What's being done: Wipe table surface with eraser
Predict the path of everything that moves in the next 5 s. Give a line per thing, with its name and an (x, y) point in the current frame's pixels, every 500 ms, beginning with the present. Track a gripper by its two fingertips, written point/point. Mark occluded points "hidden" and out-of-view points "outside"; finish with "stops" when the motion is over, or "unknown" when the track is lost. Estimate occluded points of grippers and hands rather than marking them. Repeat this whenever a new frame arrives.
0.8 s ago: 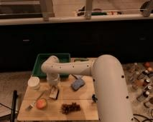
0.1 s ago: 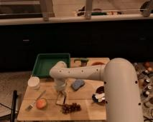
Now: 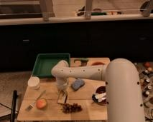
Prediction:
wooden eraser: (63, 98) (63, 92) (59, 95) (57, 97) (63, 96) (60, 93) (59, 92) (61, 93) (62, 93) (63, 91) (62, 91)
robot's right gripper: (63, 96)/(62, 96) (63, 89)/(62, 89) (55, 90)/(54, 90) (57, 95)/(56, 95) (65, 94)/(64, 94) (63, 88)/(62, 88) (56, 90)/(55, 90) (58, 93)/(57, 93) (63, 90)/(62, 90) (63, 88)/(62, 88) (63, 88)/(62, 88)

